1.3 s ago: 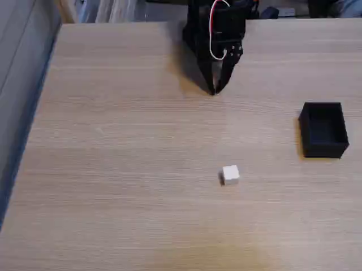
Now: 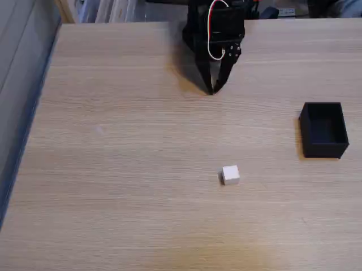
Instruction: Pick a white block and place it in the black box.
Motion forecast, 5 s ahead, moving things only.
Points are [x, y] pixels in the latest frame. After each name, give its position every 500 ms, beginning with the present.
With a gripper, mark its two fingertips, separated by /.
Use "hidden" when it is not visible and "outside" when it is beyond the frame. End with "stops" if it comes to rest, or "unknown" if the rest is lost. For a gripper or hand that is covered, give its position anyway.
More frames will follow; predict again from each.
gripper: [214, 92]/[214, 92] [214, 93]/[214, 93] [217, 100]/[217, 100] [228, 108]/[230, 108] [228, 120]/[242, 119] [219, 138]/[243, 137] [219, 154]/[243, 154] [217, 170]/[243, 169] [218, 177]/[244, 177] [221, 180]/[247, 180] [223, 176]/[233, 176]

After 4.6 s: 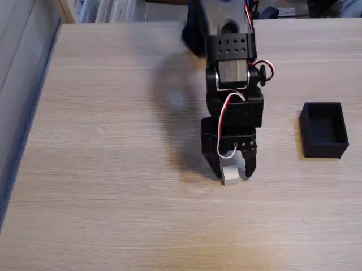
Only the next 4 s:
white block: [231, 175] [230, 171] [272, 134] [315, 97] [335, 99] [324, 130] [325, 139] [328, 141] [328, 141]
gripper: [222, 180]/[246, 180] [223, 174]/[233, 174] [239, 120]/[248, 117] [304, 96]/[312, 92] [327, 109]/[335, 104] [326, 117]/[342, 109] [295, 111]/[295, 111] [224, 105]/[224, 105] [214, 92]/[214, 92]

